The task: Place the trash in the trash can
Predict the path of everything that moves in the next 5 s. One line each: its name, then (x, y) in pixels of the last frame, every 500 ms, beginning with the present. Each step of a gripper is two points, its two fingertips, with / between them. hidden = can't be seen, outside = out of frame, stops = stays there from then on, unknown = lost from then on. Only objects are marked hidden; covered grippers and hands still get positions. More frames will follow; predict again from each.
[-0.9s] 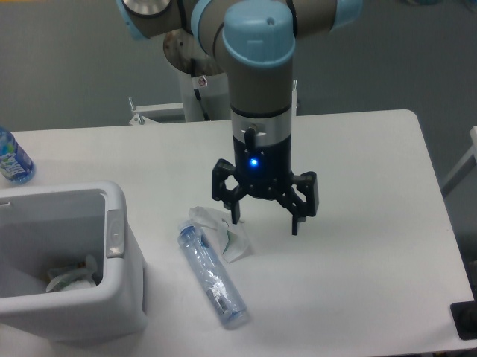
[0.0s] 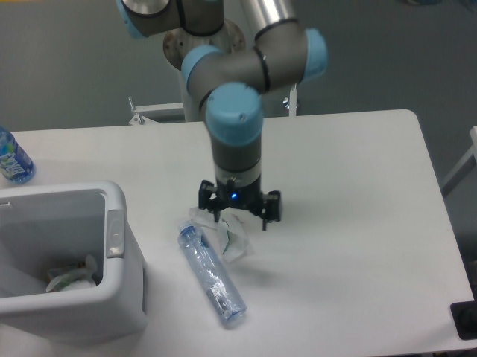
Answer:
white and green plastic wrapper: (224, 233) (226, 236) (230, 233) (247, 223) (222, 237) (97, 236) (51, 245) (78, 267) (81, 269) stops
black two-finger gripper: (217, 222)/(265, 230) (206, 231)/(247, 234) (227, 228)/(236, 229) (248, 220)/(253, 221) (241, 221)/(247, 222) (113, 224)/(119, 226) (55, 226)/(79, 235) (69, 223)/(135, 246) (166, 268)/(226, 270) (212, 300)/(262, 291) (211, 312)/(256, 301)

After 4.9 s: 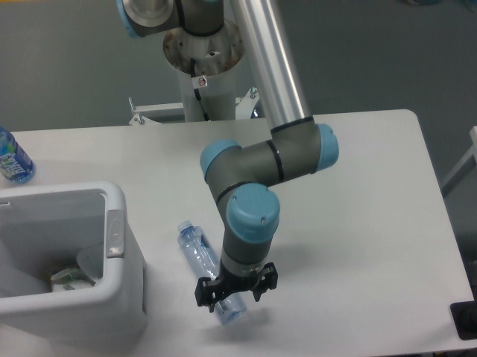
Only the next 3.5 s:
clear empty plastic bottle: (212, 274) (212, 274) (213, 272) (232, 270) (245, 265) (231, 258) (106, 253) (32, 266)
black two-finger gripper: (212, 312)/(257, 300) (209, 312)/(252, 302) (211, 310)/(244, 302) (232, 310)/(258, 303) (244, 301)/(277, 297) (224, 279)/(269, 284) (79, 244)/(143, 263) (3, 251)/(67, 275)

